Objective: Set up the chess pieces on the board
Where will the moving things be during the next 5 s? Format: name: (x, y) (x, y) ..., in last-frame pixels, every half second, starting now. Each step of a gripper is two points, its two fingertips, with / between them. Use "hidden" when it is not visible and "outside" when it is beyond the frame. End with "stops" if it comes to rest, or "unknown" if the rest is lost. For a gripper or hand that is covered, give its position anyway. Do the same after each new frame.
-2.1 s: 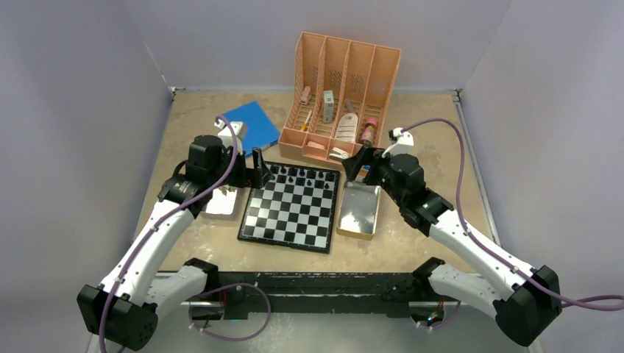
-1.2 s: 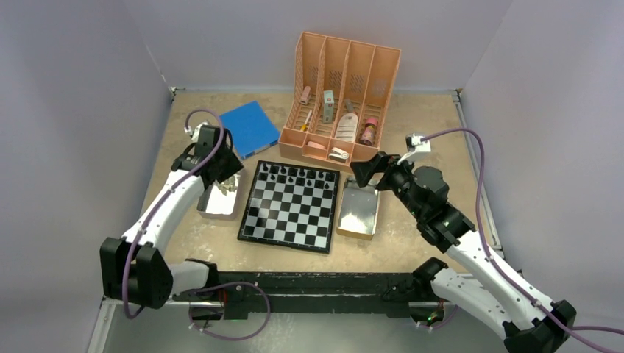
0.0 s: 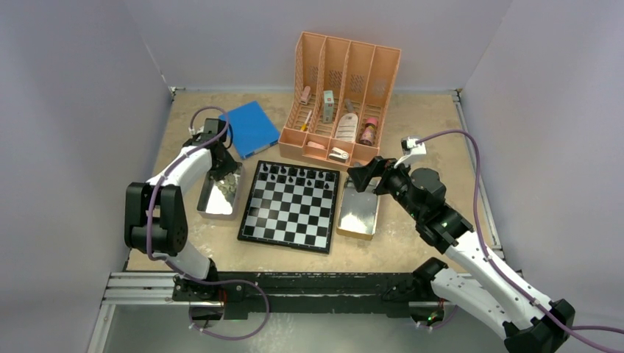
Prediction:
white chess piece: (226, 178) (227, 177) (227, 176) hidden hidden (276, 219) (282, 236) stops
robot's left gripper: (225, 176)/(232, 172) (228, 179)/(232, 176) (227, 174)/(230, 172) (228, 152)/(231, 151) (255, 183)/(257, 183) (276, 216)/(278, 216) (283, 233)/(286, 233) (279, 232)/(282, 232) (278, 232)/(283, 233) (276, 233)/(286, 233) (281, 209)/(295, 209)

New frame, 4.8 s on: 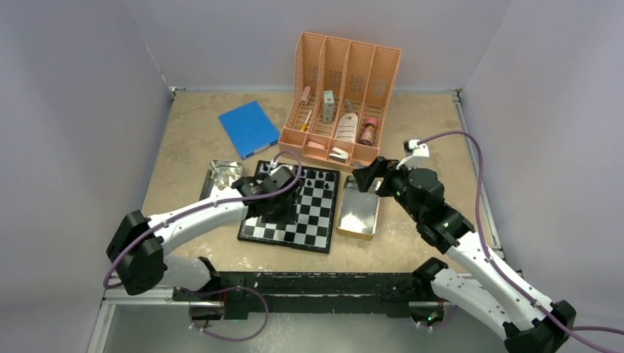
white chess piece: (223, 189) hidden (223, 189) (223, 189) (223, 189) (223, 189) (224, 189) (226, 187) (238, 193) (257, 215) (267, 232)
robot's left gripper: (280, 221)/(293, 222) (260, 177)/(271, 176) (228, 165)/(235, 162) (215, 178)/(219, 176) (219, 184)/(224, 181) (220, 188)/(224, 186) (223, 188)/(225, 187) (223, 184)/(224, 183) (240, 187)/(242, 187) (261, 211)/(263, 211) (267, 228)/(269, 228)

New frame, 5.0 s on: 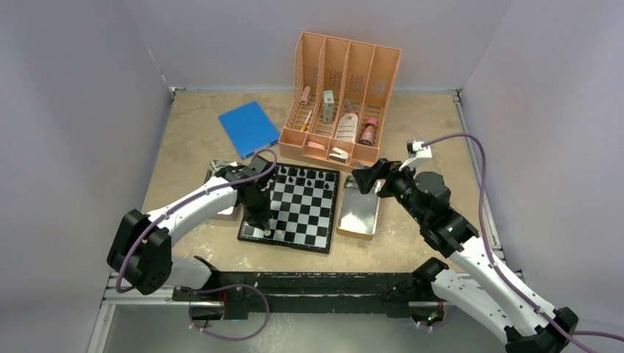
robot's left gripper: (267, 228)/(269, 228) (268, 230)/(271, 230) (266, 231)/(273, 230) (267, 210)/(274, 210) (251, 187)/(258, 186) (222, 175)/(228, 172) (217, 175)/(222, 172) (220, 171)/(224, 168) (222, 173)/(226, 171) stops

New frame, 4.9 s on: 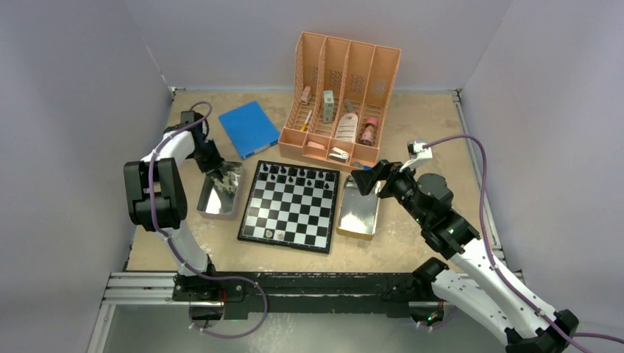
white chess piece: (222, 177) (220, 176) (231, 170) (251, 187) (271, 206) (294, 232) (300, 238) stops
robot's left gripper: (224, 175)/(227, 173) (222, 173)/(224, 173) (232, 165)/(234, 164) (249, 177)/(251, 176) (271, 201)/(273, 201) (294, 229)/(296, 230) (301, 236)/(302, 237) (300, 237)/(302, 237) (300, 235)/(303, 236) (301, 233)/(306, 235) (303, 230)/(307, 231)
robot's right gripper: (353, 170)/(378, 167) (355, 170)/(379, 167) (353, 173)/(376, 171) (344, 181)/(365, 179) (349, 176)/(370, 176) (357, 174)/(379, 175) (363, 173)/(385, 174) stops

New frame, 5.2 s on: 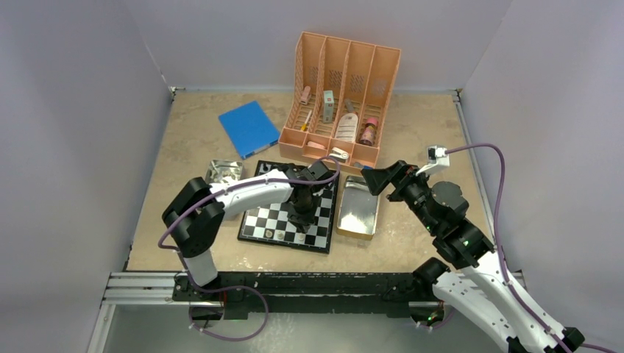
robot's left gripper: (305, 230)/(307, 231) (304, 231)/(306, 232) (304, 232)/(306, 232) (304, 233)/(306, 233) (303, 233)/(305, 234) (308, 206)/(312, 207) (255, 161)/(261, 160) (223, 165)/(228, 163) (223, 174)/(229, 171) (224, 179)/(229, 176) (224, 180)/(229, 178)

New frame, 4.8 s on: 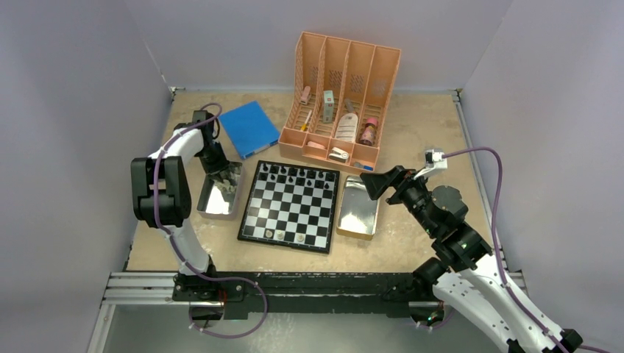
white chess piece: (224, 182) (224, 182) (224, 182) (224, 180) (243, 177) (277, 185) (305, 220) (312, 238) stops
robot's left gripper: (224, 180)/(229, 177) (225, 181)/(230, 179) (227, 183)/(229, 182) (226, 180)/(227, 179) (246, 172)/(247, 172) (280, 182)/(282, 182) (310, 217)/(311, 218) (315, 237)/(317, 238) (314, 239)/(315, 240) stops
robot's right gripper: (362, 173)/(384, 172) (362, 173)/(385, 172) (363, 173)/(385, 172) (362, 172)/(385, 172) (362, 171)/(385, 171) (369, 166)/(394, 168) (375, 166)/(400, 168) stops

